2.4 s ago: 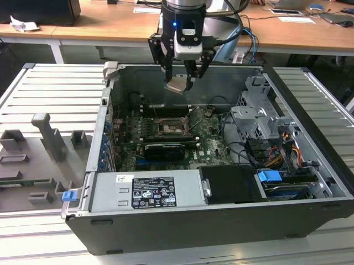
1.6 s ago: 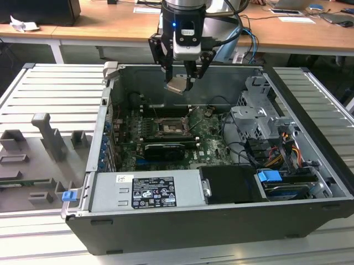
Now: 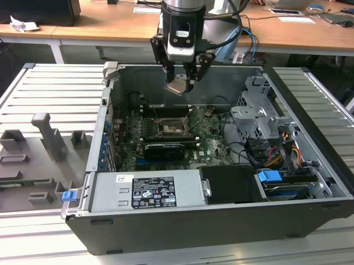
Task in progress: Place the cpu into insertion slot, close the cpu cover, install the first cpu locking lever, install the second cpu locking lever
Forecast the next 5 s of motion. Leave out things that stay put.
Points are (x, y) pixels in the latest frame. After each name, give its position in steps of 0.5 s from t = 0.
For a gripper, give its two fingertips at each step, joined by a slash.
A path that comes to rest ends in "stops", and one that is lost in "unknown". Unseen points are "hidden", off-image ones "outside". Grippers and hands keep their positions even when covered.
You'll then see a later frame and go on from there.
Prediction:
silver CPU chip: (178, 87) (178, 87) (178, 88) (178, 89) (178, 90) (178, 92) (178, 94) (178, 96) (178, 98) stops
gripper: (188, 92)/(172, 85) (188, 93)/(172, 85) (188, 94)/(173, 86) (188, 95)/(173, 87) (188, 97)/(174, 88) (187, 100)/(175, 90) (187, 103)/(176, 92) (186, 105)/(177, 94) (186, 107)/(177, 95) stops

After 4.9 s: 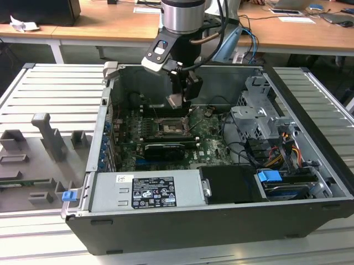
silver CPU chip: (177, 100) (177, 102) (177, 102) (177, 103) (176, 104) (176, 105) (176, 106) (176, 108) (176, 109) stops
gripper: (186, 109)/(178, 98) (185, 110)/(178, 99) (185, 111)/(178, 99) (185, 112)/(178, 100) (185, 112)/(178, 101) (185, 113)/(178, 102) (184, 114)/(178, 102) (184, 116)/(178, 104) (183, 118)/(179, 106) (183, 119)/(179, 107) (183, 121)/(178, 109)

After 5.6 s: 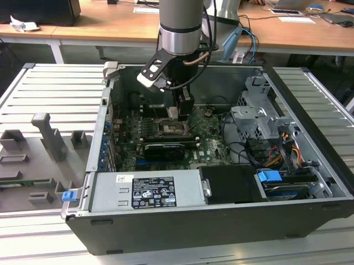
silver CPU chip: (176, 112) (176, 113) (176, 114) (176, 115) (175, 117) (175, 119) (174, 121) (174, 122) stops
gripper: (183, 122)/(178, 110) (182, 123)/(178, 111) (182, 124)/(178, 112) (182, 125)/(178, 113) (181, 127)/(177, 115) (181, 129)/(177, 117) (180, 131)/(176, 119) (178, 132)/(176, 120) stops

